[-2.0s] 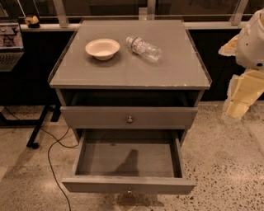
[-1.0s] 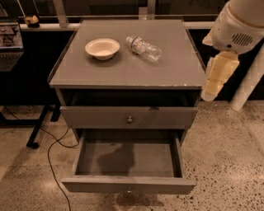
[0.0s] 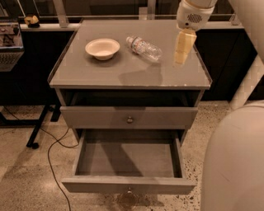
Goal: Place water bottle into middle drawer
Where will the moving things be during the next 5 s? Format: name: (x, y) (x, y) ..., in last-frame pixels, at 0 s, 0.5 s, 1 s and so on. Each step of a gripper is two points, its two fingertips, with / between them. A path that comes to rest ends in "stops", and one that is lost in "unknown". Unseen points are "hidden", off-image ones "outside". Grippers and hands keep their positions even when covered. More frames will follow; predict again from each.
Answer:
robot gripper with yellow fingers: (178, 67)/(176, 60) (176, 65)/(174, 59) (168, 64)/(168, 57) (160, 63)/(162, 56) (156, 61)/(159, 55) (152, 61)/(157, 53) (144, 61)/(155, 50) (139, 63)/(152, 49) (137, 65)/(152, 49) (138, 66)/(154, 51) (140, 66)/(153, 52)

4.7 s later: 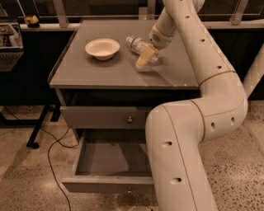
clear plastic water bottle: (144, 49) (143, 49) (142, 48) (140, 47) (135, 45) (138, 42) (143, 40) (148, 39) (148, 39) (151, 37) (162, 29)
robot gripper with yellow fingers: (139, 67)/(154, 51) (141, 66)/(153, 52) (143, 64)/(152, 54) (143, 63)/(149, 54) (139, 61)/(144, 51) (147, 60)/(151, 49) (156, 59)/(158, 47) (163, 60)/(163, 45) (163, 60)/(164, 45) (165, 59)/(166, 43) (174, 55)/(176, 37)

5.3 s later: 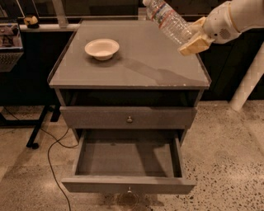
clear plastic water bottle: (170, 21) (166, 37) (163, 48) (158, 57) (157, 73) (156, 89) (156, 105) (153, 106) (146, 113) (141, 124) (144, 132)
robot gripper with yellow fingers: (180, 52)/(183, 33) (176, 67)/(178, 49) (173, 75)/(175, 57) (169, 86)/(171, 68) (168, 102)/(169, 84) (169, 117)/(168, 99) (172, 130)/(168, 112) (169, 130)/(165, 112) (163, 136)/(159, 119) (157, 145)/(154, 130) (157, 154)/(155, 139)

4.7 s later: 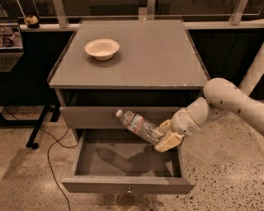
clear plastic water bottle: (141, 128) (145, 134) (146, 138) (145, 141) (144, 144) (146, 149) (149, 151) (151, 151) (152, 149) (154, 147) (154, 146)
robot gripper with yellow fingers: (157, 149)/(154, 133) (158, 156)/(156, 141) (157, 160)/(156, 147) (155, 163)/(155, 150) (154, 166)/(153, 153) (154, 170)/(154, 158) (156, 171)/(156, 161) (157, 170)/(157, 160) (158, 167)/(159, 158) (159, 164)/(160, 156) (159, 163)/(160, 155)

